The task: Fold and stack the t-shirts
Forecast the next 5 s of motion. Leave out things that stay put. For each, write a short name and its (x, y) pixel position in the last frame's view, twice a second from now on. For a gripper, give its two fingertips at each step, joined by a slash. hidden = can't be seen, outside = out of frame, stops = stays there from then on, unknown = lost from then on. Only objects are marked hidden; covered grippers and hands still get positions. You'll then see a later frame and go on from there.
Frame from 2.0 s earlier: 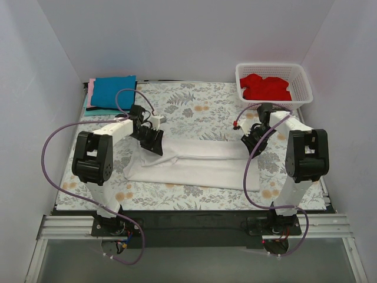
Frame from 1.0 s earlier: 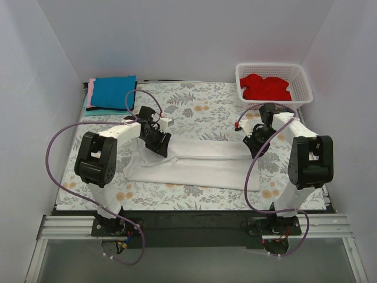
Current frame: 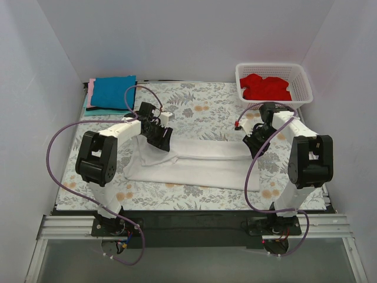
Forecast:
robot's left gripper: (163, 147)/(170, 150) (167, 155)/(171, 157) (172, 165)/(175, 168) (165, 158)/(170, 164) (151, 152)/(159, 155) (153, 164)/(156, 166) (149, 160)/(152, 163) (150, 149)/(153, 151) (165, 169)/(166, 172) (170, 158)/(172, 161) (175, 163)/(178, 167)
robot's right gripper: (253, 159)/(255, 156) (253, 159)/(255, 156) (253, 159)/(255, 156) (253, 158)/(254, 156) (230, 147)/(232, 145) (229, 152)/(230, 150) (239, 155)/(240, 155) (248, 160)/(248, 160) (249, 161)/(249, 161) (248, 155)/(248, 155) (252, 156)/(252, 156)

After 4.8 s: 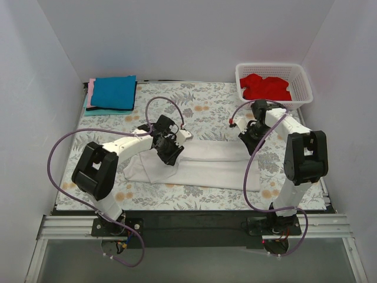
robot's left gripper: (172, 162)/(174, 165) (177, 162)/(180, 166) (175, 158)/(179, 163) (146, 129)/(154, 133) (139, 132)/(146, 138) (139, 135)/(143, 139) (137, 131)/(139, 133) (130, 136)/(138, 136) (135, 137)/(141, 135) (136, 140)/(142, 138) (139, 139)/(142, 137)
robot's right gripper: (251, 155)/(251, 155) (252, 158)/(252, 158) (253, 166)/(253, 166) (252, 160)/(252, 160) (252, 160)/(252, 160) (253, 159)/(253, 159) (253, 158)/(253, 158) (251, 141)/(252, 141) (252, 149)/(252, 149) (255, 152)/(255, 152) (252, 162)/(252, 162)

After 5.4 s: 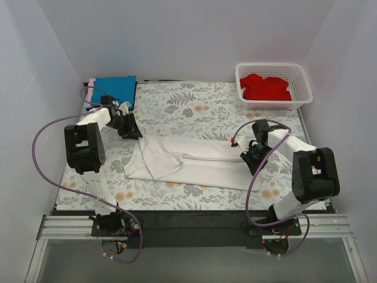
white t-shirt: (194, 162) (194, 162) (194, 162) (194, 162) (193, 162) (193, 161) (195, 154) (198, 148) (197, 148) (192, 155) (191, 155)
robot's left gripper: (138, 138)/(142, 136) (140, 138)/(142, 137) (140, 132)/(140, 132) (137, 136)/(138, 135) (137, 125)/(142, 124) (152, 167)/(157, 167) (162, 134)/(166, 135) (164, 113)/(169, 114) (165, 127)/(170, 128) (165, 129)/(170, 129) (169, 136)/(173, 136)
robot's right gripper: (252, 174)/(253, 174) (253, 172)/(253, 172) (254, 173)/(254, 172) (254, 172)/(254, 172) (247, 142)/(247, 141) (249, 162)/(249, 162) (239, 186)/(239, 185) (225, 172)/(225, 171) (227, 180)/(227, 179) (195, 186)/(195, 185) (201, 140)/(202, 139)

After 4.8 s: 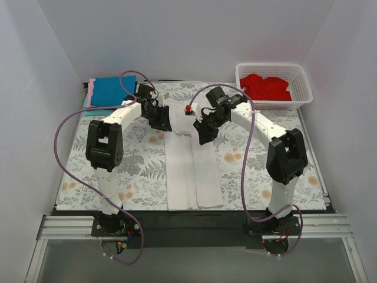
white t-shirt: (191, 155) (191, 154) (191, 140) (191, 137) (191, 136) (191, 136) (191, 136) (191, 136) (191, 142) (190, 133) (190, 126)
robot's left gripper: (168, 131)/(172, 131) (170, 134)/(173, 134) (170, 122)/(174, 122) (161, 108)/(173, 108) (163, 105)/(172, 123) (174, 185)/(175, 196) (176, 181)/(176, 190) (179, 184)/(179, 185) (178, 187)/(178, 189) (176, 153)/(176, 155) (174, 127)/(174, 128)
robot's right gripper: (199, 145)/(200, 143) (204, 140)/(205, 139) (207, 126)/(208, 125) (204, 115)/(209, 110) (210, 113)/(217, 92) (219, 186)/(217, 179) (218, 187)/(216, 181) (214, 182)/(214, 182) (212, 185)/(212, 185) (209, 153)/(209, 153) (207, 128)/(207, 128)

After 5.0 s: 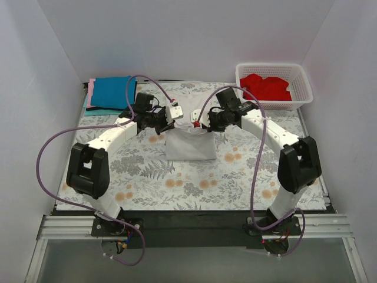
robot's left gripper: (174, 127)/(175, 128) (174, 128)/(174, 129) (173, 121)/(175, 125) (167, 119)/(177, 123) (183, 152)/(190, 145) (178, 158)/(182, 149) (173, 159)/(177, 151) (168, 139)/(170, 142) (173, 154)/(173, 158) (174, 155)/(174, 161) (173, 155)/(173, 156)
robot's right gripper: (207, 129)/(207, 129) (207, 128)/(207, 128) (206, 126)/(205, 120) (200, 124)/(207, 110) (189, 150)/(197, 149) (195, 152)/(201, 154) (203, 155)/(208, 158) (214, 152)/(218, 145) (215, 161)/(217, 154) (215, 163)/(216, 156) (216, 157)/(216, 157)

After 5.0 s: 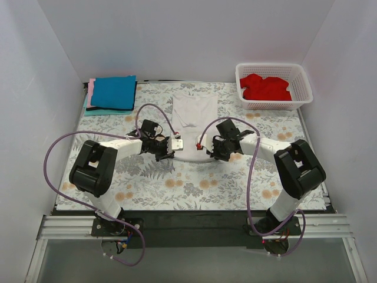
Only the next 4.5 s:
white t-shirt: (194, 129) (194, 116) (190, 151) (188, 159) (187, 153) (185, 180) (185, 184) stops
robot's left gripper: (174, 156)/(174, 157) (172, 133)/(172, 135) (166, 162)/(166, 163) (166, 140)/(166, 141) (167, 142)/(167, 143) (164, 163)/(164, 164) (173, 150)/(174, 159) (190, 160)/(190, 169) (191, 166)/(191, 167) (191, 163)/(191, 164)
robot's right gripper: (216, 158)/(216, 158) (217, 128)/(217, 128) (219, 163)/(219, 163) (213, 146)/(213, 146) (209, 146)/(209, 146) (211, 173)/(211, 173) (206, 154)/(206, 152) (199, 154)/(199, 154) (192, 163)/(192, 163) (187, 170)/(187, 170)

